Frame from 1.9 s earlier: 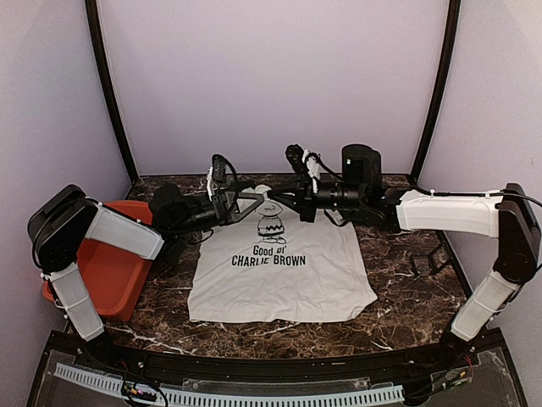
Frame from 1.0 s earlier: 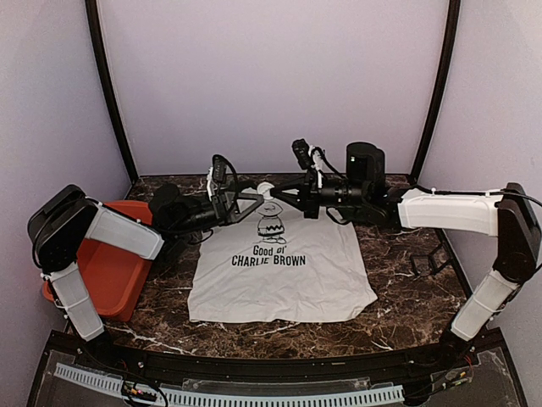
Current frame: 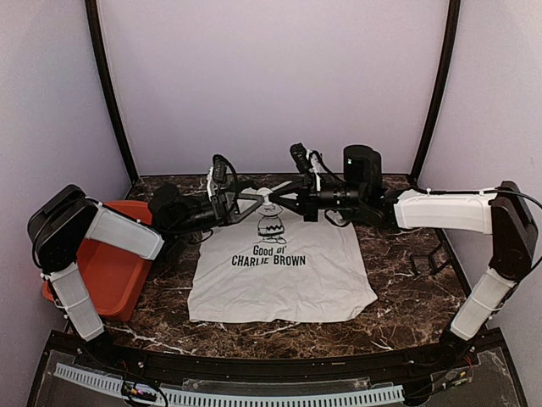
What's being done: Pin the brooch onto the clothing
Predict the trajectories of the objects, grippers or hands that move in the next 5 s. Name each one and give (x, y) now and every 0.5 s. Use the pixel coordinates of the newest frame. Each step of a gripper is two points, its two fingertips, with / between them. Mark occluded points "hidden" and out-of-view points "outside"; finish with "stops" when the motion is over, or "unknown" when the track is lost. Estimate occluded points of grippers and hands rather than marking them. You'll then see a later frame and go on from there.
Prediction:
round white brooch: (264, 194) (262, 192) (259, 188) (260, 189) (261, 190) (261, 189) (261, 188) (260, 186) (258, 184) (256, 182) (254, 181)
robot's left gripper: (262, 199)/(262, 198) (261, 198)/(261, 198) (258, 193)/(258, 193) (257, 192)/(256, 191) (256, 191)/(255, 190) (257, 191)/(257, 190) (258, 191)/(257, 190) (257, 190)/(257, 190) (256, 189)/(256, 189) (254, 187)/(255, 186) (253, 185)/(253, 185)
robot's right gripper: (270, 198)/(270, 198) (268, 197)/(268, 197) (263, 190)/(263, 190) (260, 196)/(260, 196) (267, 193)/(267, 193) (267, 192)/(267, 192) (266, 191)/(266, 191) (265, 189)/(265, 189) (263, 188)/(263, 188) (259, 188)/(259, 188) (258, 183)/(258, 183)

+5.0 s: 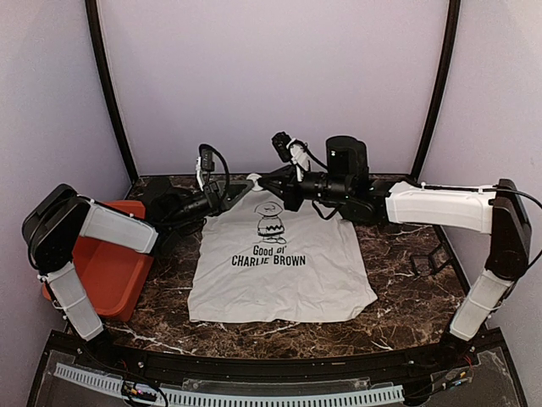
round white brooch: (254, 181) (252, 195) (262, 184) (270, 187) (279, 194) (279, 196) (279, 197) (275, 196) (262, 217) (253, 220) (252, 222)
robot's left gripper: (253, 185)/(253, 184) (245, 186)/(245, 185) (220, 164)/(230, 169) (224, 177)/(242, 197) (222, 208)/(229, 224) (224, 208)/(230, 219) (229, 215)/(235, 224) (230, 216)/(233, 220) (232, 216)/(235, 220) (236, 224)/(236, 224) (240, 233)/(240, 233)
robot's right gripper: (257, 183)/(257, 183) (256, 195)/(256, 195) (266, 182)/(266, 182) (273, 185)/(273, 185) (282, 193)/(282, 193) (281, 194)/(281, 195) (281, 197)/(281, 197) (279, 195)/(279, 195) (265, 215)/(265, 215) (256, 219)/(256, 219) (256, 225)/(256, 225)

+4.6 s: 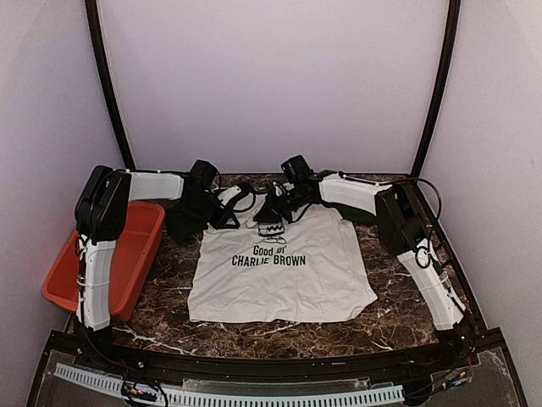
round white brooch: (252, 221) (252, 222) (252, 222) (253, 222) (260, 219) (268, 216) (267, 213) (263, 212) (263, 230) (268, 231) (272, 230)
robot's left gripper: (238, 226)/(238, 227) (239, 232)/(239, 233) (240, 232)/(240, 233) (236, 230)/(237, 232) (227, 216)/(235, 229) (225, 207)/(235, 220) (233, 210)/(241, 224) (236, 215)/(241, 222) (240, 221)/(240, 222) (243, 224)/(243, 224) (245, 228)/(245, 228)
robot's right gripper: (255, 220)/(255, 220) (256, 225)/(256, 225) (255, 222)/(255, 222) (256, 224)/(256, 224) (277, 222)/(277, 222) (274, 213)/(274, 213) (269, 208)/(269, 208) (269, 209)/(269, 209) (270, 231)/(270, 231) (280, 245)/(280, 245) (280, 232)/(280, 232)

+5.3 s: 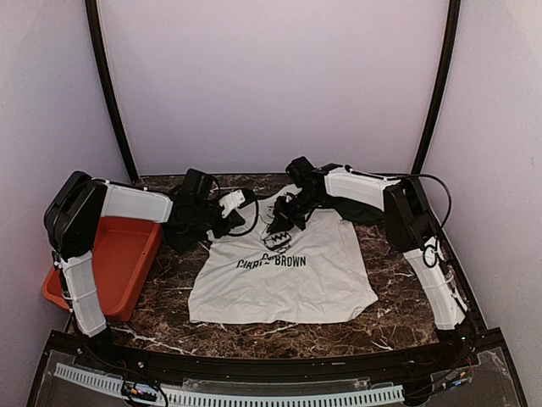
round white brooch: (264, 235) (258, 235) (255, 232) (255, 231) (255, 230) (251, 235) (261, 235) (258, 231) (255, 232) (252, 236) (250, 237)
robot's left gripper: (244, 222)/(244, 223) (247, 227)/(247, 227) (247, 229)/(247, 229) (248, 228)/(248, 229) (249, 229)/(249, 230) stops
robot's right gripper: (269, 232)/(269, 232) (263, 233)/(263, 233) (261, 230)/(261, 230) (262, 229)/(262, 229) (261, 228)/(261, 228) (257, 235)/(257, 235) (266, 235)/(266, 235) (261, 226)/(261, 226) (262, 230)/(262, 230) (257, 237)/(257, 237) (257, 235)/(257, 235)

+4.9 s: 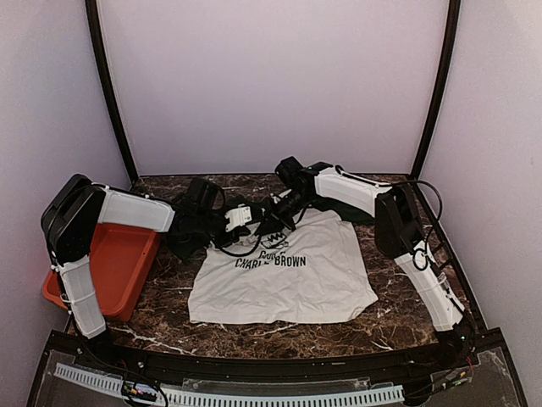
robot's left gripper: (249, 233)/(249, 233) (249, 233)/(249, 233) (249, 233)/(249, 233) (247, 232)/(247, 232) (243, 222)/(248, 234) (226, 192)/(243, 207) (221, 212)/(235, 219) (229, 222)/(239, 223) (233, 224)/(238, 222) (235, 227)/(239, 225) (237, 229)/(239, 227)
robot's right gripper: (257, 235)/(257, 235) (255, 236)/(255, 236) (251, 235)/(251, 235) (247, 239)/(247, 239) (248, 244)/(248, 244) (250, 233)/(250, 234) (248, 227)/(248, 227) stops

